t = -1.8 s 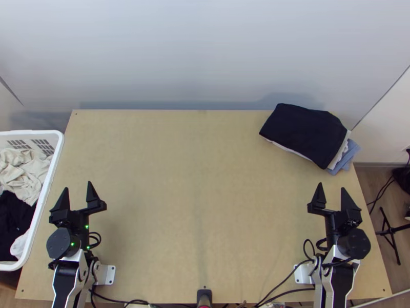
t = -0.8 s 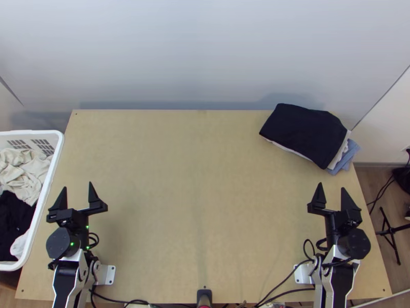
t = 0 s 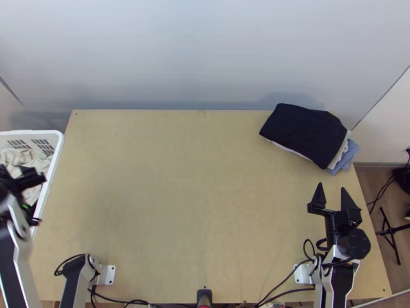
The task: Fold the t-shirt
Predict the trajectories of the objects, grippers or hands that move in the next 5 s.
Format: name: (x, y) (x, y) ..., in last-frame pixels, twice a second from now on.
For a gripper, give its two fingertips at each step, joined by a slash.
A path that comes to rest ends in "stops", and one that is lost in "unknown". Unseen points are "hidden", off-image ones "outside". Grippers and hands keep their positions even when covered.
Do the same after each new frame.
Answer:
cream t-shirt: (23, 173) (23, 173) (23, 173) (24, 173) (23, 169) (19, 157) (29, 138) (74, 148) (109, 164) (143, 172) (154, 174)
robot's left gripper: outside/(22, 167) outside/(9, 167) (7, 184)/(27, 176) (25, 187)/(39, 182) (31, 179)/(31, 179) outside (20, 89)/(20, 89) (107, 115)/(107, 115) (180, 144)/(180, 144) (230, 166)/(230, 166) (227, 131)/(252, 143)

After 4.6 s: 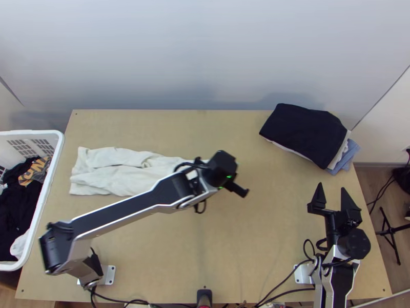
robot's left gripper: (237, 167)/(237, 167) (212, 120)/(238, 131) (107, 124)/(130, 126) (64, 162)/(88, 156) (59, 179)/(82, 170) (61, 193)/(83, 187) (63, 184)/(72, 181) stops
robot's right gripper: (317, 182)/(341, 188) (318, 182)/(341, 188) (317, 182)/(341, 188) (318, 182)/(341, 188) (318, 182)/(341, 188) (299, 184)/(321, 185) (298, 184)/(319, 187) (292, 184)/(314, 185) (279, 174)/(302, 174) (242, 194)/(262, 180) (218, 199)/(235, 188)

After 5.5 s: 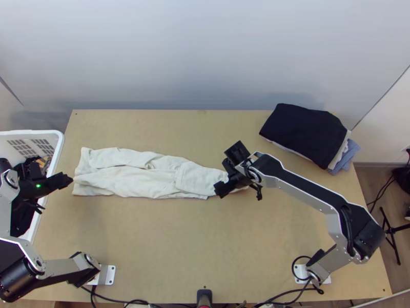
cream t-shirt: (154, 175) (154, 175) (154, 175) (155, 175) (155, 175) (159, 175) (163, 175) stops
robot's left gripper: (62, 185)/(73, 180) (61, 185)/(73, 180) (61, 186)/(73, 181) (60, 187)/(72, 182) (55, 184)/(67, 179) (62, 179)/(72, 175) (81, 180)/(88, 178) (89, 181)/(92, 180) (94, 186)/(94, 186) (108, 214)/(109, 214) (99, 200)/(108, 202)
robot's right gripper: (216, 191)/(233, 181) (219, 189)/(232, 181) (218, 186)/(228, 180) (220, 186)/(227, 181) (224, 180)/(224, 179) (230, 178)/(230, 178) (235, 176)/(235, 176) (236, 174)/(236, 173) (237, 173)/(238, 172) (240, 171)/(240, 171) (241, 170)/(241, 170)

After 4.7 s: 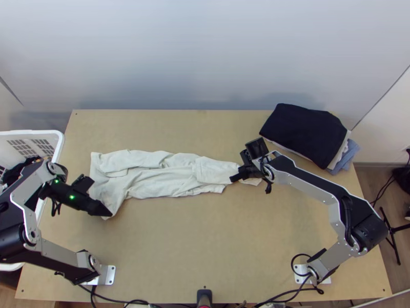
cream t-shirt: (166, 176) (166, 176) (166, 176) (166, 176) (166, 176) (166, 176) (166, 176) (166, 176) (166, 175) (175, 155) (180, 110)
robot's left gripper: (104, 213)/(112, 216) (97, 192)/(108, 193) (96, 188)/(105, 186) (100, 198)/(109, 195) (105, 205)/(111, 202) (105, 211)/(111, 206) (106, 215)/(112, 210) (109, 213)/(114, 208) (109, 205)/(110, 204) (91, 166)/(91, 166) (47, 91)/(47, 91)
robot's right gripper: (241, 171)/(241, 171) (240, 170)/(241, 170) (239, 170)/(240, 170) (239, 169)/(239, 169) (239, 170)/(239, 170) (238, 171)/(238, 171) (237, 171)/(237, 171) (237, 173)/(237, 173) (237, 174)/(237, 174) (249, 140)/(250, 140) (281, 77)/(282, 77)

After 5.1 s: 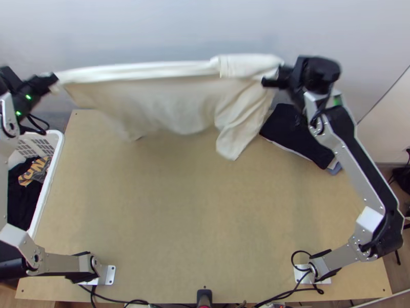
cream t-shirt: (179, 99) (174, 80) (194, 175) (194, 182) (194, 186) (194, 186) (194, 186) (194, 185) (193, 185) (188, 175) (178, 133)
robot's left gripper: (37, 79)/(37, 79) outside (79, 146)/(79, 146) (99, 162)/(99, 162) (100, 160)/(100, 160) (99, 157)/(99, 157) (98, 157)/(98, 157) (97, 157)/(97, 157) (94, 157)/(94, 157) (91, 153)/(91, 153) (55, 103)/(55, 103)
robot's right gripper: (287, 64)/(287, 64) (330, 57)/(331, 56) (274, 157)/(274, 157) (251, 182)/(251, 182) (249, 172)/(256, 171) (253, 165)/(261, 165) (250, 169)/(258, 170) (247, 174)/(255, 174) (246, 176)/(253, 176) (249, 163)/(250, 163) (274, 86)/(274, 86)

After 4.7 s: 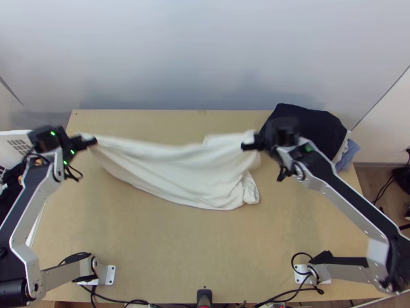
cream t-shirt: (184, 168) (173, 109) (196, 143) (209, 180) (189, 220) (189, 212) (190, 191) (188, 184) (187, 182) stops
robot's left gripper: (78, 135)/(78, 135) (32, 75)/(32, 75) outside outside (73, 171)/(73, 171) (99, 150)/(99, 150) (108, 131)/(108, 131) (109, 127)/(109, 127) (103, 122)/(113, 121) (94, 136)/(114, 135) (77, 196)/(98, 203)
robot's right gripper: (254, 131)/(255, 131) (293, 50)/(293, 50) outside outside (285, 147)/(285, 147) (269, 140)/(270, 140) (271, 126)/(272, 126) (268, 120)/(268, 120) (261, 113)/(268, 114) (263, 142)/(285, 151) (264, 179)/(286, 187)

